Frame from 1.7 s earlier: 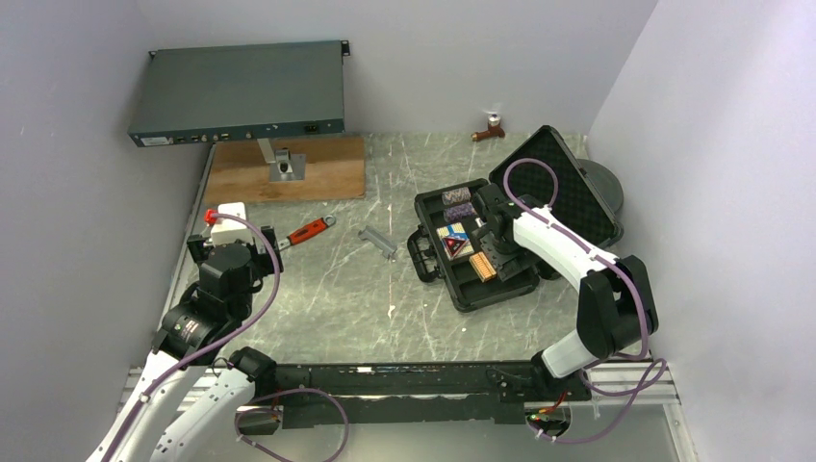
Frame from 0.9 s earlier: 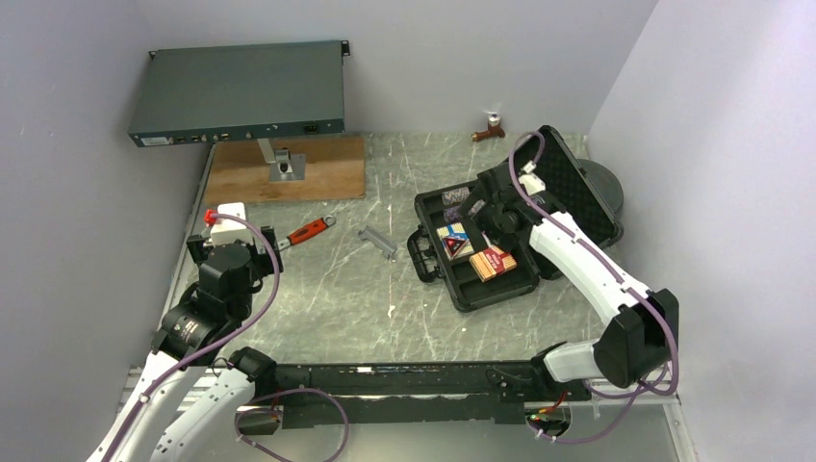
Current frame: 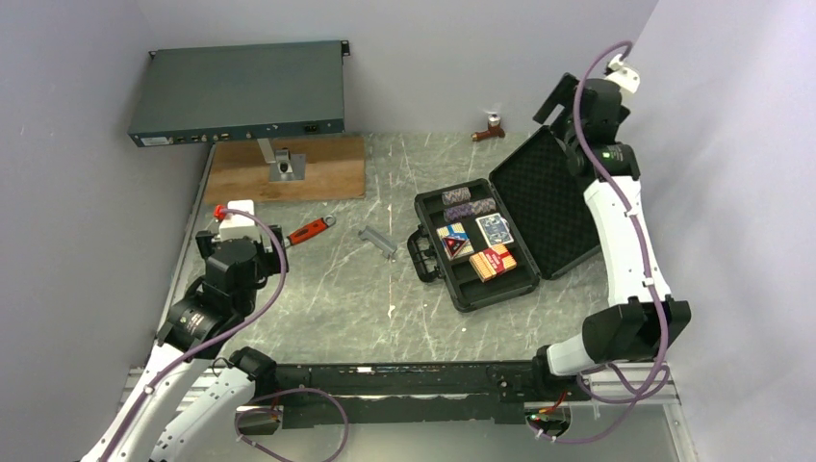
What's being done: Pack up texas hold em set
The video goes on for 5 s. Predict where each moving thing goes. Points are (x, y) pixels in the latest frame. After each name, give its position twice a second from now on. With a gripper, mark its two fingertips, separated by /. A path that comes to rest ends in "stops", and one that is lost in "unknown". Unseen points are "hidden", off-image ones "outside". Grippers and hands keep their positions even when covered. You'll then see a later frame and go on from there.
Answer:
black poker case: (514, 222) (514, 222) (514, 222) (514, 222) (514, 222) (510, 221) (503, 222) (486, 234) (478, 240) stops
robot's left gripper: (231, 246)/(276, 242) (241, 245)/(285, 243) (249, 243)/(291, 244) stops
robot's right gripper: (545, 108)/(580, 128) (582, 111)/(616, 137) (597, 137)/(622, 164) (577, 150)/(600, 175) (565, 151)/(586, 176) (547, 142)/(569, 164) (513, 147)/(538, 166) (483, 150)/(506, 166) (467, 150)/(486, 163) (447, 195)/(462, 201) (449, 215)/(462, 219)

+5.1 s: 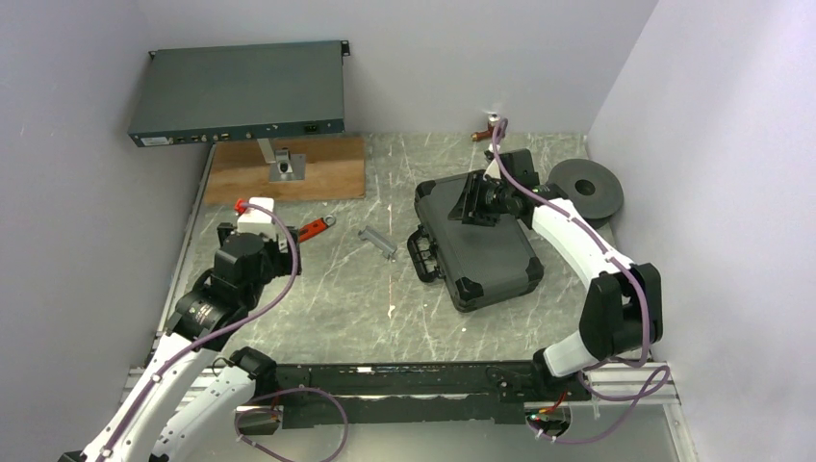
robot's left gripper: (253, 243)/(296, 245) (324, 243)/(352, 253) (385, 258)/(392, 261) (394, 264)/(397, 265) (401, 259)/(404, 260) (406, 262)/(409, 263) (411, 258)/(413, 259) (414, 256)/(416, 256) (415, 256)/(417, 256) (431, 250)/(433, 250) (431, 250)/(433, 251)
robot's right gripper: (449, 217)/(462, 220) (446, 226)/(459, 228) (448, 239)/(449, 239) (445, 244)/(445, 244) (445, 240)/(445, 240) stops

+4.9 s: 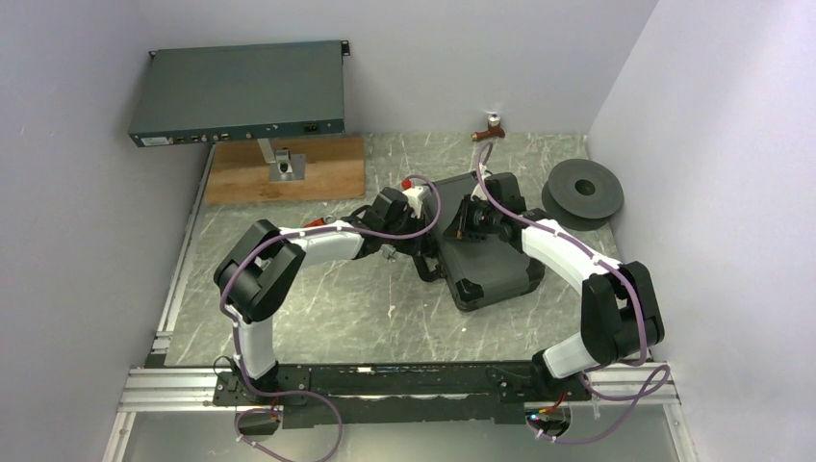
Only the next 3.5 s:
robot's left gripper: (431, 250)/(433, 251) (431, 262)/(433, 262) (434, 265)/(435, 266) (425, 256)/(425, 256) (428, 257)/(428, 257) (421, 255)/(422, 255) (378, 223)/(408, 234) (294, 218)/(336, 230)
robot's right gripper: (445, 236)/(445, 236) (445, 236)/(445, 236) (445, 236)/(445, 236) (444, 236)/(444, 236) (444, 236)/(444, 236) (444, 236)/(444, 236) (429, 244)/(450, 243) (416, 238)/(442, 228)

